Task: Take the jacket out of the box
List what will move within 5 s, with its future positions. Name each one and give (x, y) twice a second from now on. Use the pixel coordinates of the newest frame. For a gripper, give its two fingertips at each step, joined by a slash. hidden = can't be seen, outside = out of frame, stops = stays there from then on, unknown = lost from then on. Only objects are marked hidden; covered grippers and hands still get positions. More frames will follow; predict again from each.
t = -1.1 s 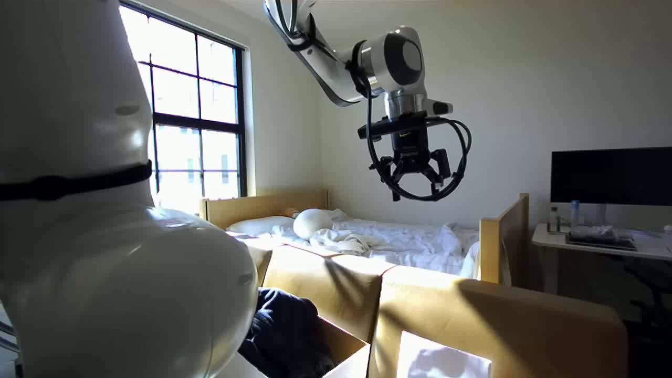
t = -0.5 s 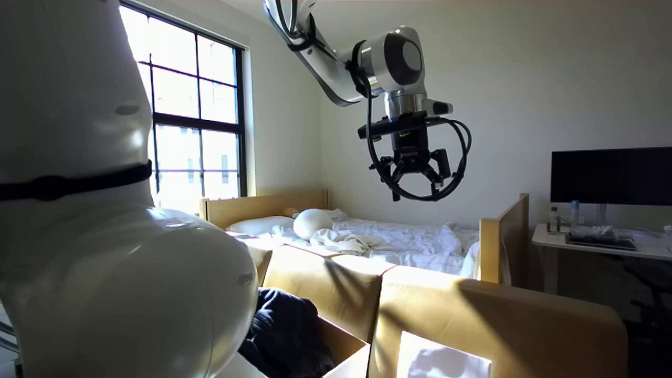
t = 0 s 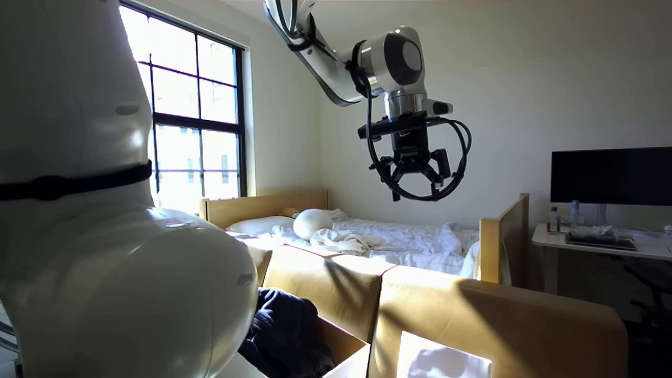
dark navy jacket: (284, 335) (284, 335) (284, 335) (284, 335) (284, 335) (284, 335) (285, 339) (287, 345) (288, 348) (285, 339) (289, 311)
gripper: (435, 201)/(399, 201) (420, 211)/(385, 209) (347, 249)/(315, 242) (298, 241)/(270, 237) (279, 260)/(254, 259) (272, 299)/(247, 298) (278, 318)/(253, 321) (287, 338)/(268, 343) (276, 353)/(269, 354) (262, 325)/(259, 325) (271, 265)/(268, 265)

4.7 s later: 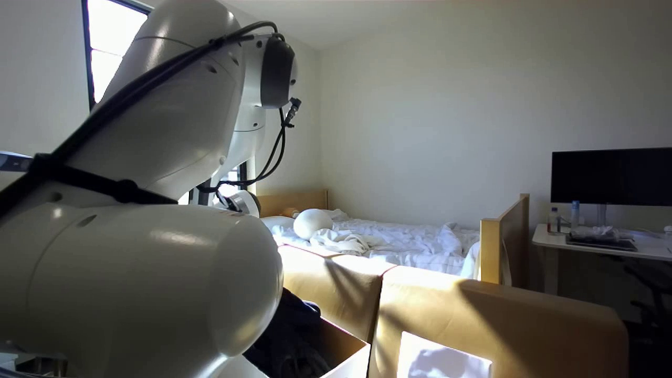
dark navy jacket: (284, 336) (292, 299) (300, 262) (323, 223) (382, 188) (479, 207) (547, 236) (443, 320) (427, 362) (492, 367) (472, 365)
gripper: (267, 300)/(265, 300) (271, 249)/(269, 250) (291, 190)/(288, 191) (324, 133)/(322, 134) (379, 73)/(377, 75) outside (530, 89)/(525, 92) (446, 220)/(442, 220) (436, 361)/(432, 359) (527, 368)/(522, 365) (469, 343)/(466, 341)

